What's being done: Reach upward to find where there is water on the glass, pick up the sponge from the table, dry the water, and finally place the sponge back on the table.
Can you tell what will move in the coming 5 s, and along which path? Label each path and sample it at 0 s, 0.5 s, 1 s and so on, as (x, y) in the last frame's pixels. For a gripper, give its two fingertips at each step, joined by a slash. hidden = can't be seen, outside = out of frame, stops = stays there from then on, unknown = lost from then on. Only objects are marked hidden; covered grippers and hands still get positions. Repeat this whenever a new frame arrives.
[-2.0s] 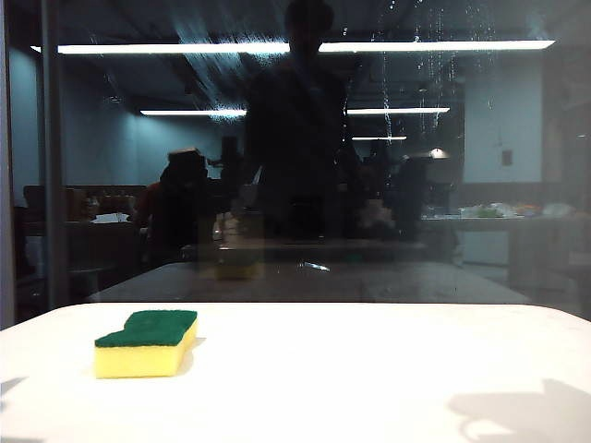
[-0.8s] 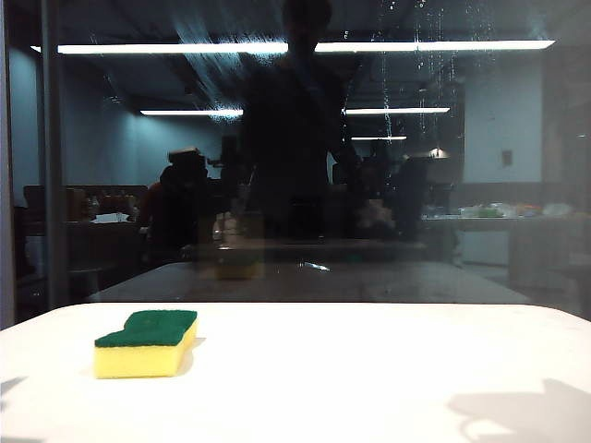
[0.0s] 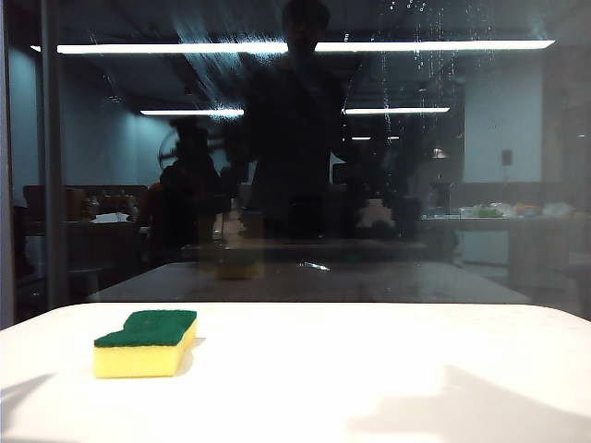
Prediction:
robot's right gripper: outside outside outside outside outside outside outside outside outside (373, 72)/(432, 124) (268, 159)/(338, 216)

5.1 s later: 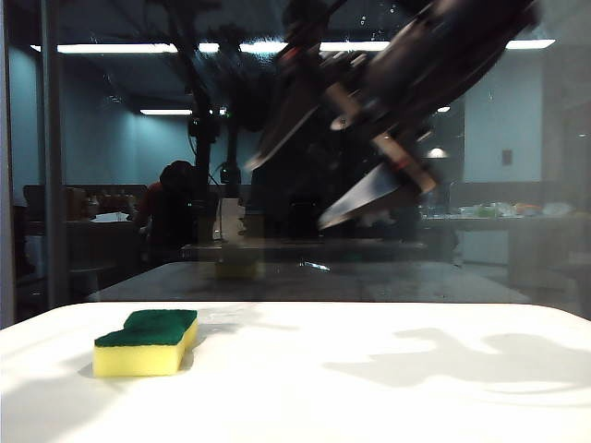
green and yellow sponge: (146, 343) (146, 343) (146, 343) (146, 343) (146, 343) (154, 323) (192, 215) (244, 94) hidden hidden hidden
robot's right gripper: (255, 165)/(326, 221) (172, 216)/(244, 265) (144, 298)/(222, 337) (127, 309)/(201, 347) (156, 336)/(194, 353) (166, 342)/(169, 343) (197, 214)/(199, 216) outside outside outside outside

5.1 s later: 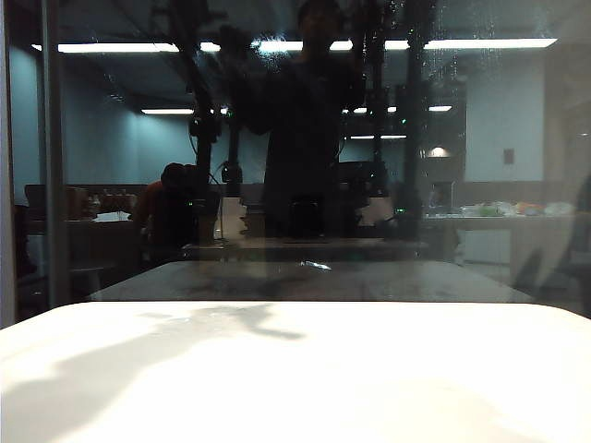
green and yellow sponge: hidden hidden hidden hidden hidden hidden hidden hidden hidden (335, 21) (382, 20)
robot's right gripper: outside outside outside outside outside outside outside outside outside (345, 10)/(347, 11) (385, 11)/(387, 12)

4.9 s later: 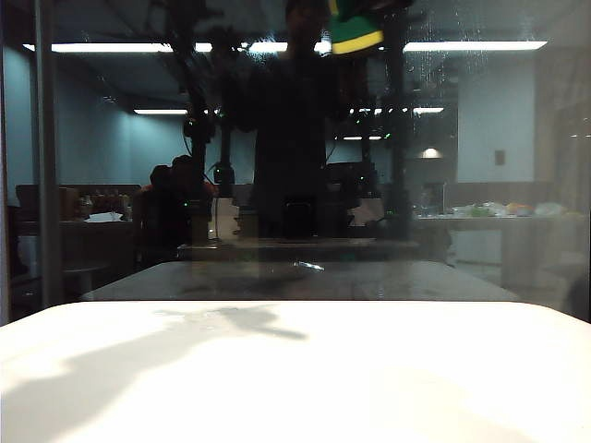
green and yellow sponge: (356, 24) (455, 14) (558, 8) (515, 6) hidden hidden hidden (463, 111) (415, 230) (358, 320) (348, 346)
robot's right gripper: (363, 15)/(365, 16) outside outside outside outside outside outside (468, 98)/(471, 99) (400, 233)/(402, 234) (360, 317)/(363, 318) (338, 324)/(364, 340)

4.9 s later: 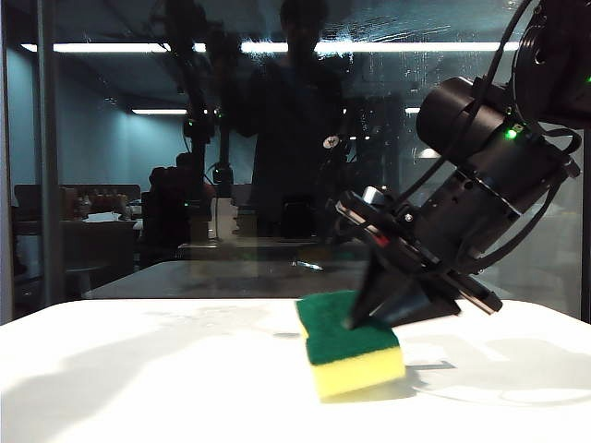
green and yellow sponge: (349, 343) (341, 363) stops
robot's right gripper: (346, 329)/(358, 336) (356, 314)/(374, 323) (416, 144)/(417, 144) (534, 47)/(536, 47) (557, 16)/(559, 17) outside outside outside outside outside outside

